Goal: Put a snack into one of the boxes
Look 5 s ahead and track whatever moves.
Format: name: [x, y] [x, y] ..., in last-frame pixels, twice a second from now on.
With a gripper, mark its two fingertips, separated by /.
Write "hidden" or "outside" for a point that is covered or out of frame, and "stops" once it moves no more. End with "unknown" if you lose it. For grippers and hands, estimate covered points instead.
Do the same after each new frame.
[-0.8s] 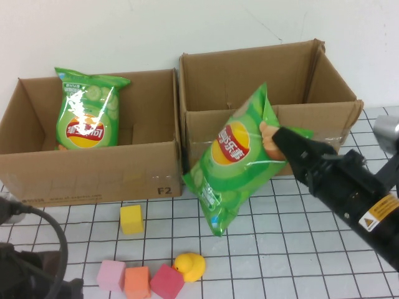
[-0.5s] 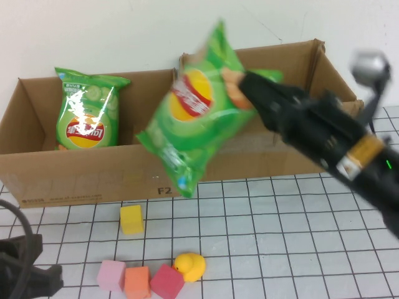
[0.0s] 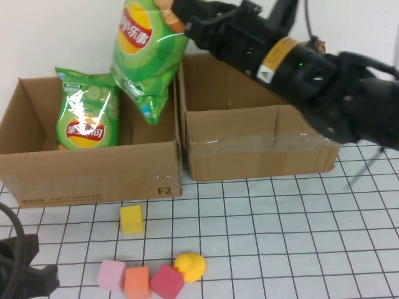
green Lay's chip bag: [151, 44] [140, 61] [127, 112] stops
robot's left gripper: [33, 241]/[33, 241] [32, 242]/[32, 242] [32, 242]/[32, 242] [35, 233]/[36, 233] [17, 211]/[17, 211] outside outside outside outside stops
robot's right gripper: outside [160, 13]/[161, 13] [146, 19]/[170, 15] [141, 13]/[142, 12] [227, 33]/[228, 32] [355, 107]/[356, 106] outside outside outside outside outside

